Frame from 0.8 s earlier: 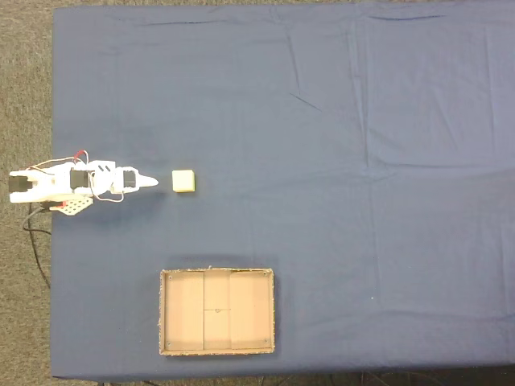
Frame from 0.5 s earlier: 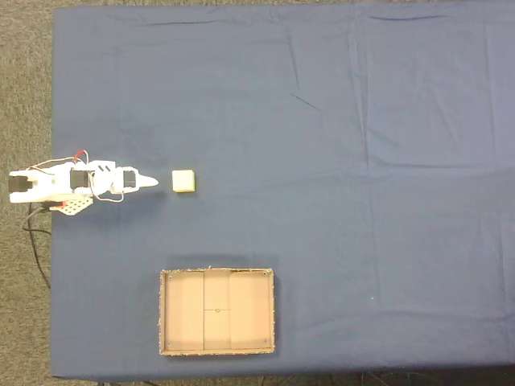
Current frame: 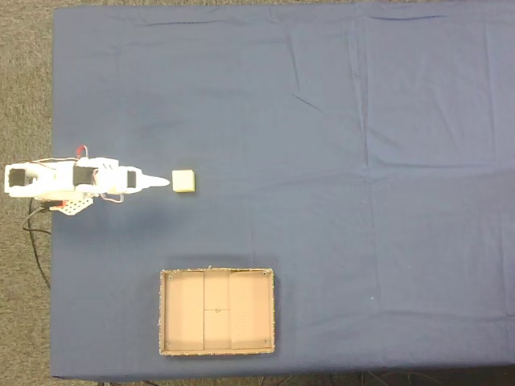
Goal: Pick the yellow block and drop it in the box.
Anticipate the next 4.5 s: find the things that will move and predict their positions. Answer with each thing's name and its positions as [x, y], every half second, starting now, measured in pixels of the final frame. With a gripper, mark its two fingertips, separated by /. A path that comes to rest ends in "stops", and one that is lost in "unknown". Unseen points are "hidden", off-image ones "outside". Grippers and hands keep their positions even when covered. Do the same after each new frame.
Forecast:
yellow block: [183, 181] [187, 192] [190, 203] [194, 215] [210, 281] [229, 315] [237, 320] stops
gripper: [151, 185]/[167, 182] [164, 187]/[187, 182] [175, 184]/[191, 180] [192, 220]/[202, 219] [214, 313]/[225, 316] [206, 299]/[225, 302] [160, 180]/[160, 180] stops

